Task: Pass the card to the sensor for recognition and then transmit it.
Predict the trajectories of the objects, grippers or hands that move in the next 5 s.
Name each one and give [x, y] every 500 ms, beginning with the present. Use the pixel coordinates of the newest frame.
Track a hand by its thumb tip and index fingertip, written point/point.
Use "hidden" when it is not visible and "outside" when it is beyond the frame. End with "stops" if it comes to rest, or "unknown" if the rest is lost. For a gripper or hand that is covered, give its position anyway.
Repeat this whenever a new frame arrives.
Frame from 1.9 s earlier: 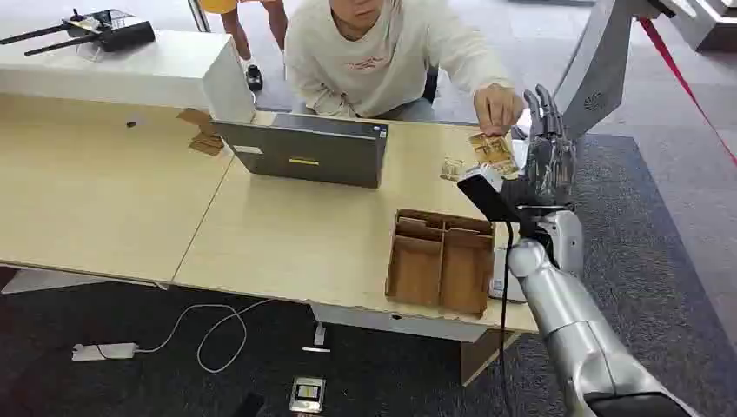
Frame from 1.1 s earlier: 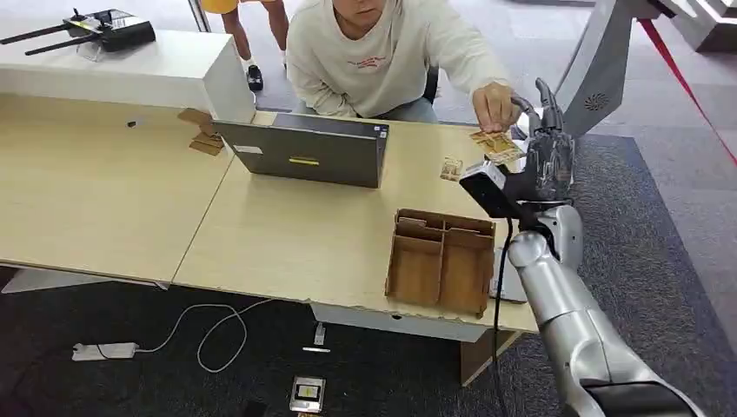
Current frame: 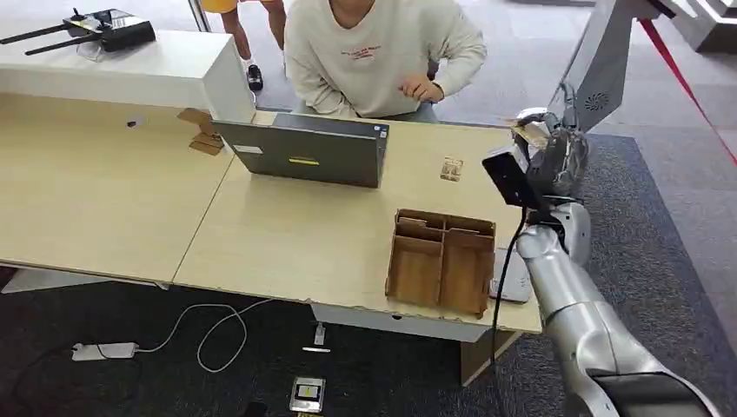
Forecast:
yellow printed card: [529, 135] hidden hidden hidden hidden [527, 242] hidden hidden hidden hidden hidden
robot hand: [517, 135]/[517, 123] [565, 173]/[569, 165] [563, 192]/[567, 182] [548, 197]/[554, 186] [536, 213]/[541, 201] [530, 231]/[531, 217] [520, 237]/[519, 222] [506, 237]/[506, 222] [503, 247]/[503, 232] stops
human hand on the right: [407, 88]/[400, 89] [394, 111]/[397, 118] [391, 107]/[394, 116] [386, 98]/[388, 109] [381, 94]/[381, 105] stops

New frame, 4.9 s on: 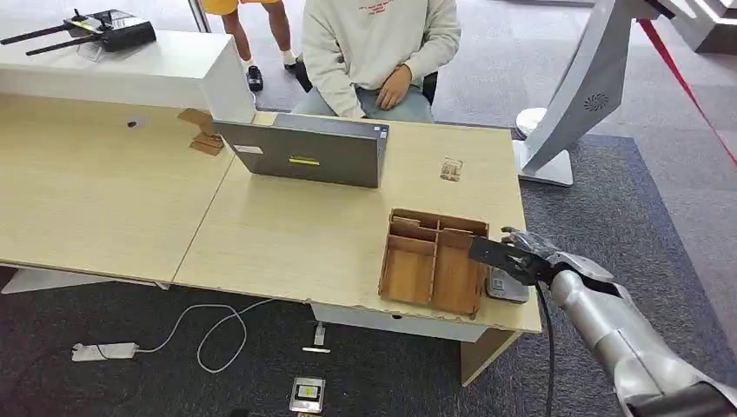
yellow printed card: hidden [522, 232] [519, 209] [493, 174] [436, 138] [433, 145] [443, 151] [440, 164] [438, 172] stops
robot hand: [502, 255]/[502, 241] [510, 237]/[509, 228] [508, 216]/[507, 206] [483, 182]/[480, 172] [432, 146]/[424, 130] [438, 155]/[431, 141] [451, 165]/[452, 122] [462, 168]/[476, 98] [493, 163]/[522, 97] [511, 174]/[546, 111] [505, 205]/[529, 141]
human hand on the right: [379, 96]/[378, 107] [379, 96]/[378, 107] [420, 71]/[417, 82] [458, 71]/[456, 83] [431, 96]/[417, 116] [427, 137]/[436, 135] [438, 143]/[447, 144] [441, 147]/[450, 154] [392, 101]/[392, 110] [365, 71]/[359, 81] [368, 67]/[364, 76]

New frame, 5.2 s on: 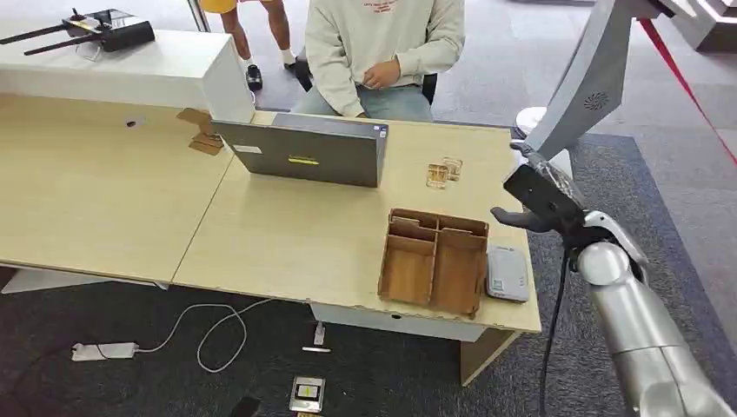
robot hand: [492, 211]/[510, 144] [450, 244]/[453, 179] [442, 240]/[447, 183] [447, 235]/[463, 166] [449, 242]/[464, 175] [451, 249]/[465, 185] [452, 255]/[464, 194] [447, 253]/[457, 190] [441, 247]/[449, 184] [441, 247]/[448, 186] [445, 244]/[451, 194]

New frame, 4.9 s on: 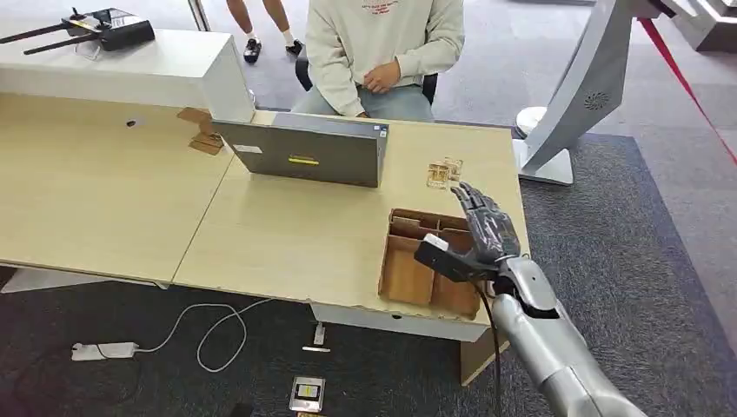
brown printed card: [457, 233] [458, 229] [457, 232] [502, 161] [521, 147] [485, 137] [456, 129] [447, 131] [449, 141] [450, 149] [450, 149]
robot hand: [443, 247]/[451, 188] [454, 233]/[451, 217] [456, 230]/[449, 223] [507, 155]/[499, 147] [527, 146]/[517, 146] [493, 133]/[485, 127] [468, 130]/[465, 110] [462, 137]/[465, 101] outside outside outside
human hand on the right: [367, 75]/[363, 84] [367, 75]/[363, 84] [367, 75]/[363, 84] [367, 75]/[363, 84] [428, 70]/[428, 78] [444, 108]/[451, 114] [450, 127]/[459, 131] [445, 124]/[454, 127] [446, 132]/[456, 134] [437, 132]/[447, 135] [391, 103]/[393, 113]

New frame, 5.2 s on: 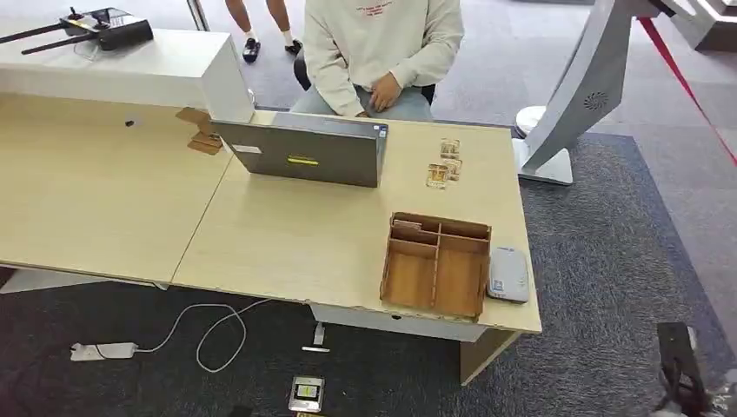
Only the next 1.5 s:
human hand on the right: [372, 91]/[371, 105] [373, 99]/[368, 112] [372, 103]/[365, 115] [373, 107]/[366, 118]
human hand on the left: [370, 116]/[366, 124] [367, 114]/[363, 121] [354, 106]/[347, 117] [350, 113]/[339, 128]

